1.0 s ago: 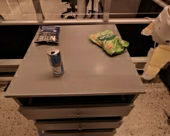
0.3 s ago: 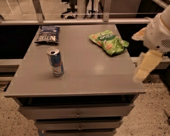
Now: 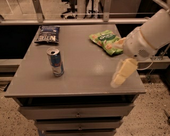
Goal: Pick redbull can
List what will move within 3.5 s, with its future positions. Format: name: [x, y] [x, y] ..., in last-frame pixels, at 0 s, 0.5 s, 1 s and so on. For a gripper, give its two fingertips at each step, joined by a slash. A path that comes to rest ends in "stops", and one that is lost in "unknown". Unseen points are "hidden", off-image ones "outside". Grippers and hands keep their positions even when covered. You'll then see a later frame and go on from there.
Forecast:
robot gripper: [113, 86]/[112, 45] [90, 87]/[93, 49] [73, 86]/[80, 51] [61, 85]/[71, 52] [50, 84]/[63, 53] [49, 76]/[60, 53] [49, 69]/[58, 53] [49, 63]/[56, 54]

